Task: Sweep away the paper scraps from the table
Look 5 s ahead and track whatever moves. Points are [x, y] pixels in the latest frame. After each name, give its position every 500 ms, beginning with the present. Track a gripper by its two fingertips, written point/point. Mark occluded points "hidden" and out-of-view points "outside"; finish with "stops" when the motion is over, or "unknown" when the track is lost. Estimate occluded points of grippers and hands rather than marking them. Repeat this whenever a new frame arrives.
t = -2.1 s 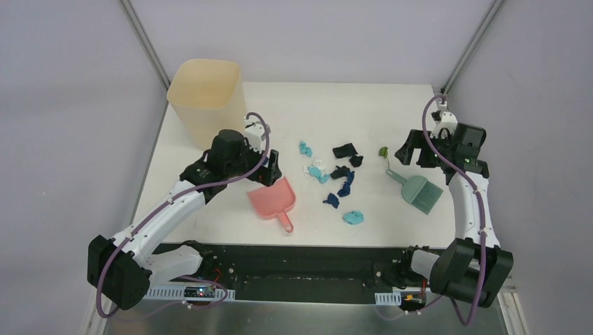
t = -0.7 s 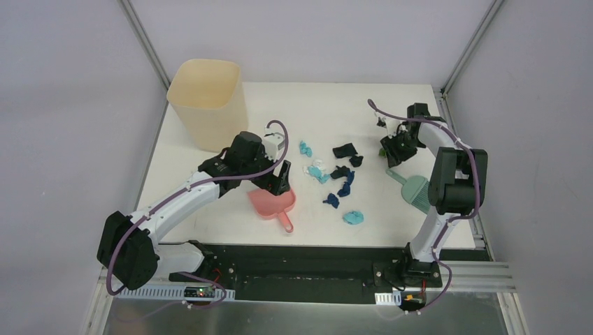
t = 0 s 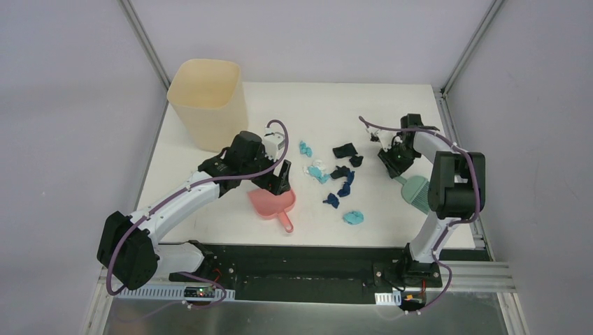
green hand brush: [416, 191] [399, 182] [383, 170] [374, 164] [368, 163] [369, 164] [363, 173] [337, 195] [321, 215] [320, 213] [323, 209]
robot's left gripper: [273, 175]/[290, 187] [278, 175]/[295, 185] [331, 178]/[346, 193] [360, 188]/[376, 206] [334, 176]/[353, 197] [356, 175]/[370, 191] [358, 181]/[358, 181] [311, 209]/[311, 209] [298, 239]/[298, 239] [310, 221]/[310, 222] [311, 214]/[311, 214]
robot's right gripper: [392, 176]/[396, 173] [393, 169]/[394, 169] [383, 143]/[385, 143] [377, 129]/[378, 130] [377, 130]/[379, 131] [377, 133]/[379, 134] [371, 138]/[375, 140] [367, 174]/[373, 165] [363, 205]/[362, 191] [360, 210]/[358, 197] [356, 207]/[355, 201]

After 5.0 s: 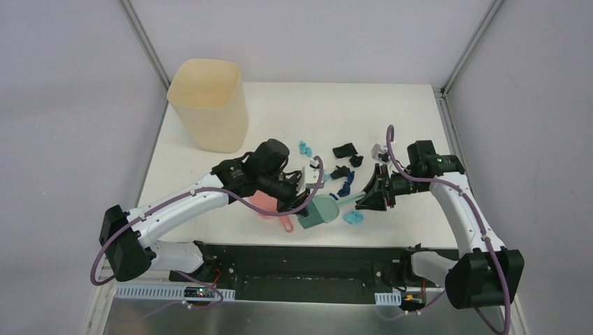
green hand brush: [323, 209] [324, 211] [325, 210] [328, 199] [346, 181] [356, 167] [353, 162] stops
crumpled dark blue paper scrap: [333, 198] [333, 198] [333, 198] hidden hidden [342, 188] stops
long dark blue paper scrap: [347, 185] [347, 185] [347, 185] [347, 185] hidden hidden [356, 176] stops
robot's left gripper: [311, 213]/[311, 213] [312, 215]/[312, 215] [311, 212]/[311, 214] [299, 182]/[306, 202] [266, 200]/[285, 204] [266, 217]/[290, 218] [272, 220]/[291, 217] [271, 219]/[286, 218] [250, 203]/[269, 206] [263, 218]/[280, 221] [269, 225]/[277, 226]
robot's right gripper: [355, 206]/[355, 201] [354, 203]/[354, 197] [353, 202]/[353, 202] [353, 193]/[354, 192] [373, 170]/[374, 170] [376, 167]/[377, 167] stops

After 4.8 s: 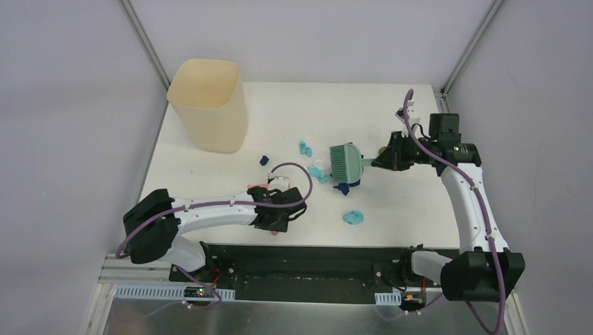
green hand brush: [350, 164] [351, 167] [385, 158] [388, 199] [354, 205] [349, 185] [353, 186] [355, 194] [339, 198] [340, 158] [329, 143]
pink dustpan: [271, 202] [281, 194] [304, 208] [317, 224] [322, 226] [322, 220] [314, 219] [305, 219] [308, 216] [302, 208] [294, 207]
round light blue paper scrap: [353, 217] [353, 217] [353, 217] [353, 217] [340, 220] [342, 209] [336, 203] [331, 200] hidden hidden hidden
robot's left gripper: [267, 224]/[279, 226] [268, 214]/[274, 217] [280, 210]/[284, 216] [291, 222]/[293, 228] [294, 224]/[296, 230] [295, 220]/[297, 226] [284, 212]/[286, 218] [273, 218]/[276, 224] [284, 217]/[286, 223] [273, 210]/[276, 216] [265, 213]/[269, 218]
robot's right gripper: [373, 163]/[374, 163] [375, 165]/[375, 165] [403, 153]/[403, 152] [402, 186]/[403, 186] [372, 192]/[372, 192] [369, 173]/[369, 172] [383, 173]/[383, 173] [372, 182]/[373, 182] [348, 186]/[349, 186] [358, 150]/[359, 150] [335, 134]/[335, 133]

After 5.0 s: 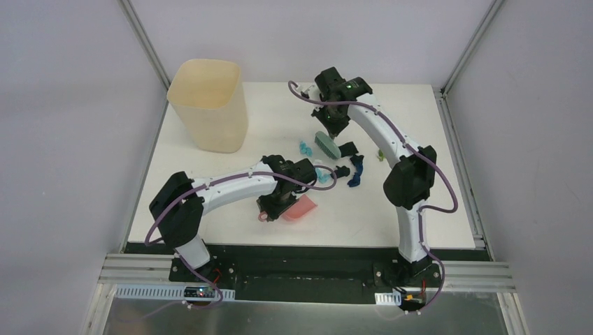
green hand brush: [328, 143] [313, 161] [313, 171] [312, 128] [308, 135] [309, 157] [340, 153] [361, 146] [359, 154] [353, 162] [348, 163]
pink dustpan: [294, 207] [303, 203] [304, 203] [289, 191] [287, 192] [293, 192] [298, 188] [300, 184] [298, 158] [280, 115] [237, 76]
long light blue paper scrap: [321, 175] [320, 182] [308, 203] [293, 191] [291, 192] [294, 193] [297, 192] [298, 188] [297, 163] [283, 121] [255, 84]
small light blue paper scrap: [305, 149] [301, 152] [302, 151] [302, 151] [304, 153] [305, 170] [310, 173] [315, 167] stops
white paper scrap: [316, 166] hidden [307, 192] [292, 182] [291, 183] [296, 186] [300, 185] [303, 179] [301, 154] [283, 113] [253, 75]
robot's left gripper: [265, 213]/[269, 218] [273, 212]/[277, 217] [274, 211]/[278, 216] [259, 204]/[264, 208] [261, 209]/[265, 213] [265, 207]/[270, 210] [269, 205]/[274, 208] [272, 201]/[276, 205] [270, 177]/[275, 182] [260, 136]/[265, 140] [216, 105]/[223, 107]
robot's right gripper: [334, 135]/[334, 135] [323, 154]/[323, 154] [320, 156]/[320, 156] [323, 121]/[324, 120] [311, 128]/[312, 127] [308, 151]/[309, 151] [354, 138]/[354, 138] [379, 147]/[379, 147] [389, 157]/[390, 157] [377, 166]/[377, 166] [375, 166]/[375, 166]

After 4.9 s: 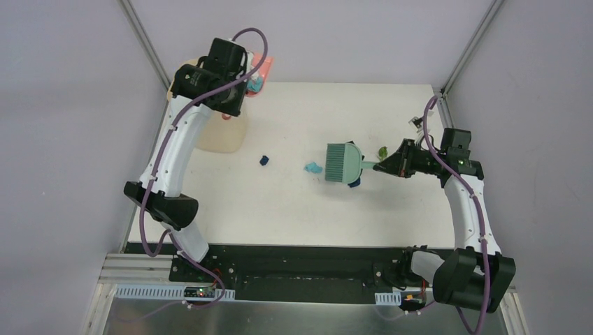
green hand brush: [348, 163] [347, 162] [345, 165] [341, 169] [338, 173] [339, 173] [342, 171] [329, 163] [300, 152] [272, 141] [287, 144]
pink dustpan: [249, 80] [184, 63] [170, 64] [175, 62] [180, 61] [204, 79] [245, 113] [255, 144] [245, 146] [234, 148] [238, 152]
long light blue paper scrap: [255, 84] hidden [161, 70] hidden hidden hidden hidden hidden hidden hidden hidden
white paper scrap: [253, 75] hidden [173, 60] hidden hidden hidden hidden hidden hidden hidden hidden
robot's left gripper: [226, 107]/[234, 110] [181, 105]/[189, 107] [155, 99]/[162, 103] [158, 82]/[161, 88] [157, 77]/[160, 84] [164, 77]/[168, 83] [214, 118]/[219, 123] [232, 180]/[238, 184] [224, 178]/[230, 180] stops
robot's right gripper: [375, 166]/[375, 166] [375, 166]/[375, 166] [373, 168]/[373, 168] [367, 175]/[367, 175] [366, 176]/[366, 176] [367, 176]/[367, 175] [368, 172]/[368, 172] [372, 166]/[373, 165] [331, 141]/[332, 141] [290, 135]/[290, 135] [292, 139]/[292, 140]

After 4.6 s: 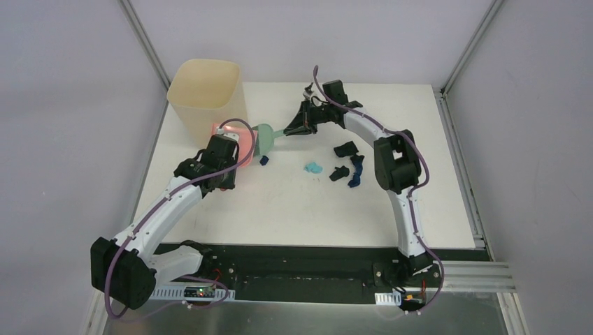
green hand brush: [269, 139] [294, 146] [319, 149] [330, 131] [316, 137] [288, 143] [283, 152] [271, 157] [274, 168] [308, 164] [343, 150]
pink dustpan: [233, 149] [240, 153] [250, 159] [267, 169] [257, 167] [237, 150] [243, 152] [240, 149] [239, 150] [251, 157] [273, 173]
small light blue paper scrap: [313, 167] [313, 167] [314, 168] [322, 170] [322, 170] [322, 170] [322, 170] [322, 170] [322, 170] [327, 173] [333, 175]
tiny dark blue paper scrap: [264, 160] [270, 164] [275, 167] hidden hidden [275, 167] [275, 169] [276, 172] hidden hidden hidden
robot's left gripper: [223, 179]/[229, 180] [227, 181]/[233, 182] [234, 185]/[240, 186] [254, 196]/[259, 198] [238, 188]/[244, 190] [228, 182]/[234, 183] [232, 185]/[239, 187] [230, 182]/[236, 184] [228, 181]/[235, 182] [230, 182]/[236, 184] [251, 195]/[257, 198]
robot's right gripper: [286, 133]/[286, 133] [298, 144]/[299, 144] [339, 149]/[339, 150] [359, 125]/[359, 125] [325, 134]/[326, 134] [298, 136]/[298, 136] [315, 148]/[316, 148] [297, 145]/[297, 145] [292, 155]/[292, 155] [317, 152]/[318, 152] [359, 147]/[359, 147]

